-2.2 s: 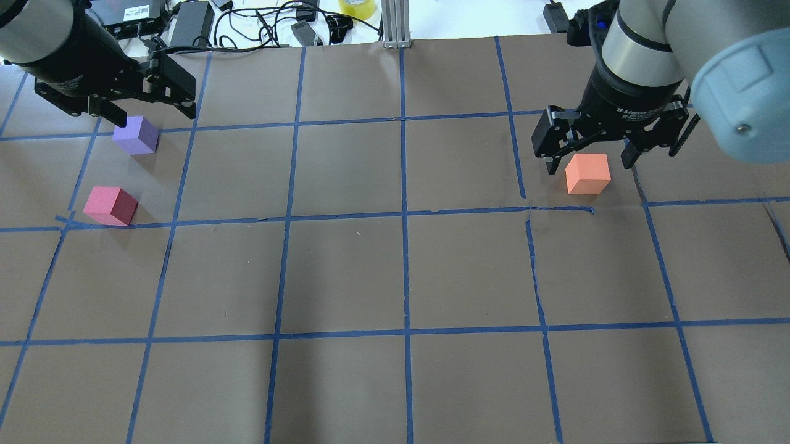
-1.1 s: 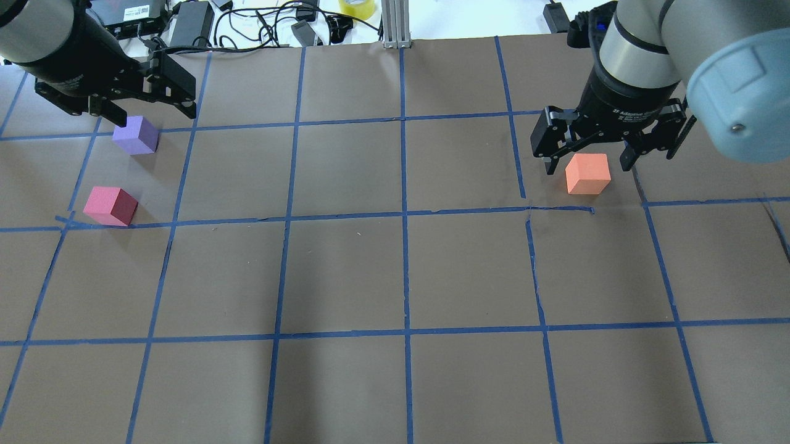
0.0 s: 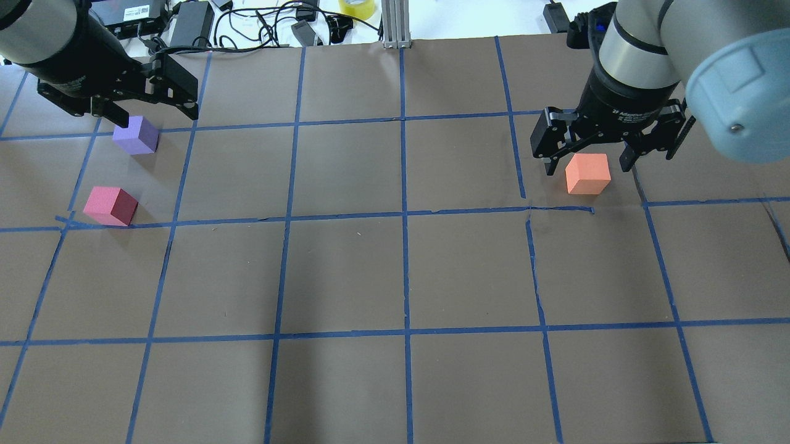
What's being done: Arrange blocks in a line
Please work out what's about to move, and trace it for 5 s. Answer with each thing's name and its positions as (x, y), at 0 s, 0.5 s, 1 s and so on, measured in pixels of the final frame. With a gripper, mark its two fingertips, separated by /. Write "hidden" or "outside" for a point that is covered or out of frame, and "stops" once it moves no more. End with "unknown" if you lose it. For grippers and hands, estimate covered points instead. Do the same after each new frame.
robot's right gripper: (551, 169)/(620, 166) (551, 168)/(620, 166) (557, 164)/(626, 162) (583, 140)/(649, 139) (590, 132)/(649, 133) (587, 134)/(639, 136) (577, 145)/(624, 147) (577, 156)/(622, 158) (575, 162)/(620, 165) (569, 166)/(613, 169) (571, 173)/(602, 176)

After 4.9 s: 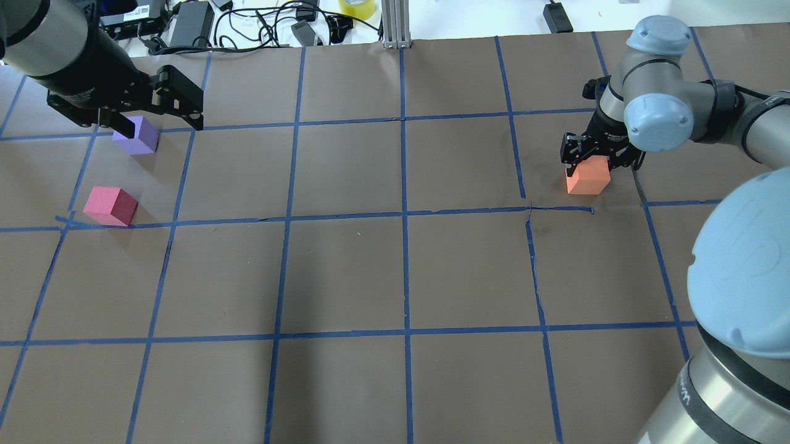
orange block: (588, 174) (586, 168) (542, 150) (480, 132) (406, 138) (387, 145) (383, 150) (385, 153) stops
robot's left gripper: (135, 132)/(199, 125) (135, 132)/(199, 125) (134, 132)/(198, 124) (135, 131)/(199, 124) (136, 132)/(199, 124) (135, 130)/(199, 123) (135, 129)/(199, 122) (134, 126)/(197, 119) (124, 117)/(188, 109) (141, 110)/(201, 104) (219, 112)/(271, 106)
robot's right gripper: (570, 173)/(604, 175) (570, 166)/(598, 168) (524, 145)/(552, 149) (448, 130)/(475, 132) (394, 134)/(420, 135) (377, 142)/(403, 143) (374, 148)/(399, 150) (377, 155)/(403, 157) (368, 154)/(408, 157) (369, 134)/(413, 137) (421, 93)/(473, 94)

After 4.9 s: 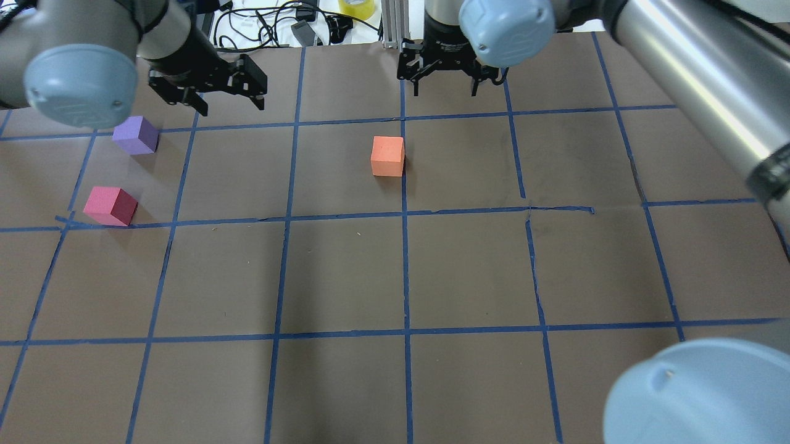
orange block: (388, 157) (388, 157) (388, 157) (388, 155) (388, 152) (363, 137) (272, 107) (152, 112) (131, 125) (123, 140) (118, 154)
robot's left gripper: (205, 110)/(258, 105) (301, 132)/(346, 127) (352, 152)/(393, 146) (375, 167)/(414, 161) (382, 167)/(409, 164) (337, 142)/(361, 140) (238, 115)/(261, 113) (136, 123)/(160, 124) (97, 131)/(121, 133) (99, 153)/(122, 154) (110, 165)/(132, 166)
robot's right gripper: (411, 96)/(462, 97) (492, 114)/(552, 114) (545, 127)/(613, 123) (524, 162)/(588, 159) (537, 174)/(600, 164) (549, 165)/(614, 160) (548, 161)/(614, 158) stops

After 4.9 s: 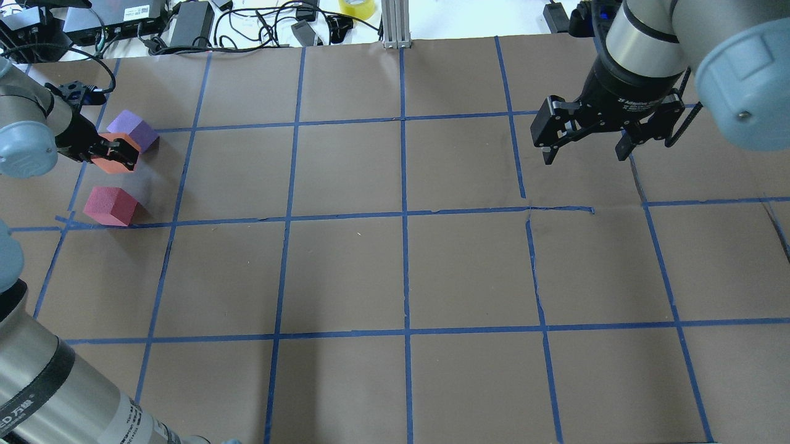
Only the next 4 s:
orange block: (117, 153) (121, 158) (125, 164) (128, 169) stops
robot's left gripper: (109, 164)/(132, 165) (113, 170)/(135, 170) (115, 177)/(141, 177) (85, 163)/(125, 165) (0, 126)/(56, 132) (69, 94)/(132, 101) (114, 97)/(181, 94) (115, 106)/(186, 107) (124, 107)/(194, 107)

